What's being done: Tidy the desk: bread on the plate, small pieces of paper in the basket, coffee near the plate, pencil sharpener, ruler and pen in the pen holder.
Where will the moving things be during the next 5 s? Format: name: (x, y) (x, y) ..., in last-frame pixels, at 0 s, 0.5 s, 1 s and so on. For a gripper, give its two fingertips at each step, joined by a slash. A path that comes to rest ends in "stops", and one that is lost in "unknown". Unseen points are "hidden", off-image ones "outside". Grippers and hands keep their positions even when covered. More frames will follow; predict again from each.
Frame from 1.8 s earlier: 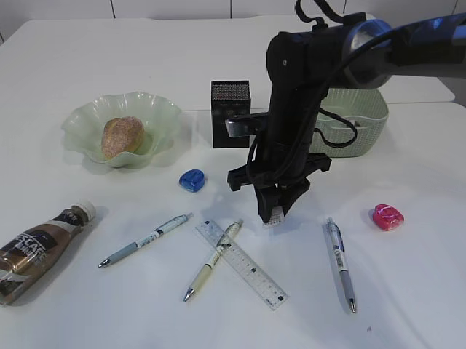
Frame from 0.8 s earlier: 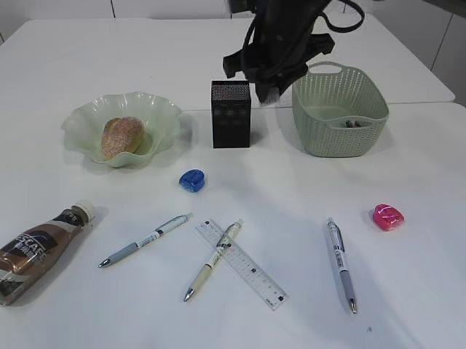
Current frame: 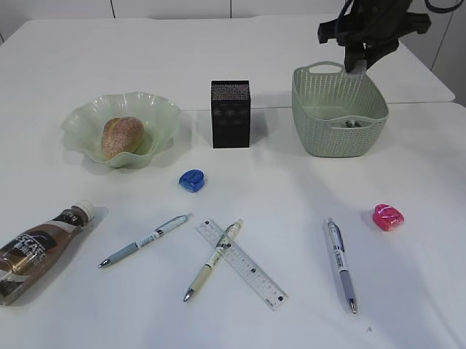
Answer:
small piece of paper: (357, 68) (347, 69) (338, 110) hidden hidden hidden hidden hidden hidden hidden hidden
robot's left gripper: outside outside outside outside outside outside outside outside outside/(14, 209) (16, 183)/(56, 195) (29, 194)/(68, 206)
robot's right gripper: (348, 68)/(364, 66) (336, 75)/(350, 73) (331, 69)/(353, 65) (338, 76)/(365, 73) (337, 80)/(365, 79) (360, 26)/(394, 30) (413, 79)/(455, 85) (421, 90)/outside (414, 95)/outside stops

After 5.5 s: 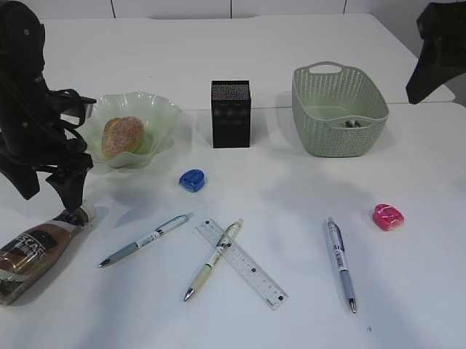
brown coffee bottle: (38, 252) (38, 252) (38, 252) (38, 252) (37, 252) (38, 250) (42, 236) (36, 203) (35, 172) (42, 154) (45, 127)
robot's left gripper: (33, 200)/(71, 211) (28, 216)/(66, 228) (33, 229)/(70, 241) (38, 236)/(74, 248) (42, 243)/(71, 252) (42, 248)/(58, 254) (60, 238)/(77, 242) (44, 194)/(63, 197) (35, 154)/(54, 159) (46, 128)/(66, 132) (47, 98)/(67, 102)
robot's right gripper: (414, 95)/outside (414, 95)/outside (414, 95)/outside (414, 95)/outside (414, 95)/outside (414, 96)/outside (414, 96)/outside (416, 96)/outside (421, 97)/outside stops

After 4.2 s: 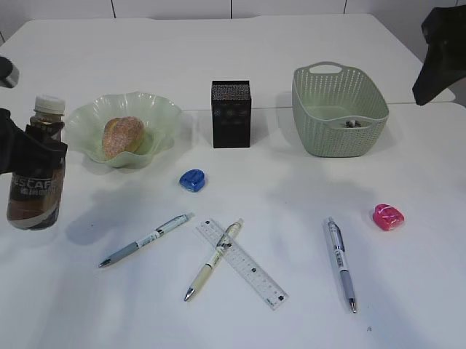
brown coffee bottle: (40, 168) (43, 141) (47, 119) (61, 142) (74, 161) (77, 166) stops
robot's left gripper: (46, 151)/(66, 155) (43, 96)/(63, 99) (51, 102)/(70, 106) (69, 126)/(87, 128) (82, 148)/(99, 150) (84, 153)/(101, 156) (78, 151)/(107, 155) (71, 153)/(102, 157) (48, 132)/(82, 136) (19, 106)/(56, 110) outside
robot's right gripper: (421, 97)/outside (423, 97)/outside (426, 97)/outside (431, 97)/outside stops

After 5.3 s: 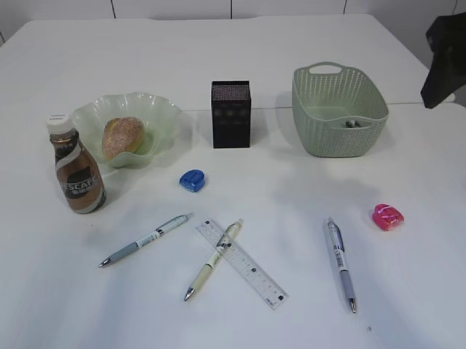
pink pencil sharpener: (388, 217) (388, 217) (388, 217) (388, 217) (388, 217) (388, 217) (388, 218) (387, 219) (386, 220) (371, 210) (357, 200)
robot's right gripper: (431, 100)/outside (410, 156)/(456, 145) (398, 196)/(435, 181) (388, 216)/(421, 200) (376, 218)/(406, 202) (375, 227)/(405, 210) (373, 225)/(403, 208) (374, 231)/(403, 215) (375, 231)/(399, 219) (376, 234)/(394, 225) (363, 232)/(382, 227)

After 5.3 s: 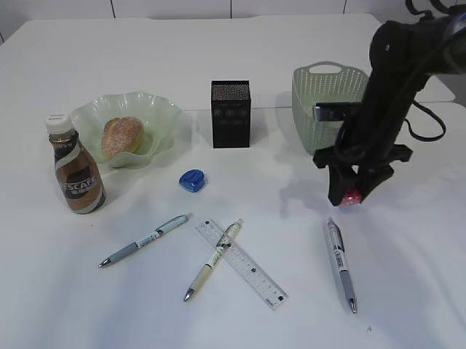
pink pencil sharpener: (349, 195) (310, 135) (285, 80) (264, 62) (243, 63) hidden (239, 78) hidden hidden hidden hidden
robot's right gripper: (336, 202)/(356, 200) (296, 153)/(315, 152) (273, 73)/(292, 71) (243, 75)/(260, 73) (233, 60)/(250, 57) (232, 61)/(249, 58) (230, 85)/(247, 82) (230, 92)/(245, 89) (224, 90)/(240, 87) stops

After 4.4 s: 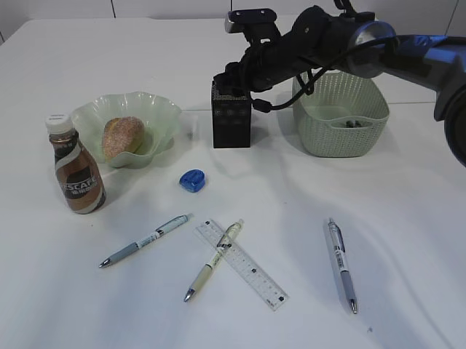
robot's right gripper: (223, 90)/(239, 87) (222, 91)/(240, 86) (217, 78)/(239, 73) (207, 68)/(228, 62) (222, 77)/(243, 69) (211, 78)/(234, 69) (209, 99)/(234, 91) (188, 138)/(212, 125) (187, 161)/(208, 146) (190, 182)/(208, 166) (180, 181)/(200, 165)

